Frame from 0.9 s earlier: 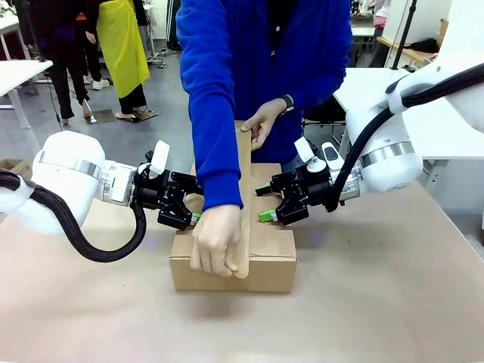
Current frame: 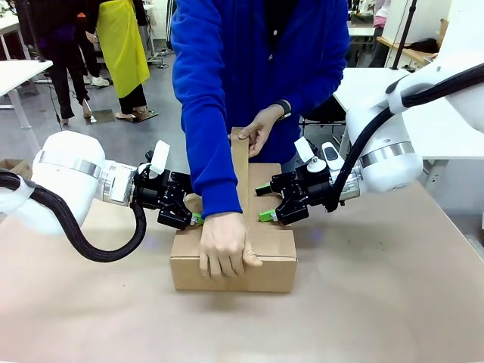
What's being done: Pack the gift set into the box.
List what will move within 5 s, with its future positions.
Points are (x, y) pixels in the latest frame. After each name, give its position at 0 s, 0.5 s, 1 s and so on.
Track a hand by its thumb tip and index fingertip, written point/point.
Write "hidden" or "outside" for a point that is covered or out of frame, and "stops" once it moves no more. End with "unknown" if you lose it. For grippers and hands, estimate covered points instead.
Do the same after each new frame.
brown packing tape strip: (237, 209) (237, 211) (237, 212) (237, 214) (237, 216) (236, 221) (236, 225) stops
hand on the left: (262, 264)/(205, 278) (268, 264)/(202, 280) (267, 245)/(202, 278) (265, 212)/(216, 247) (264, 189)/(221, 219) (263, 170)/(225, 196) (259, 159)/(230, 178) (252, 157)/(237, 168) (245, 155)/(244, 159) outside outside
hand on the right: (240, 136)/(229, 137) (241, 137)/(232, 138) (241, 139)/(231, 140) (239, 142)/(232, 142) (238, 144)/(238, 148) (243, 150)/(245, 155) (253, 153)/(256, 159) (266, 148)/(269, 154) (280, 144)/(283, 150) (299, 143)/(302, 149) (296, 161)/(301, 168)

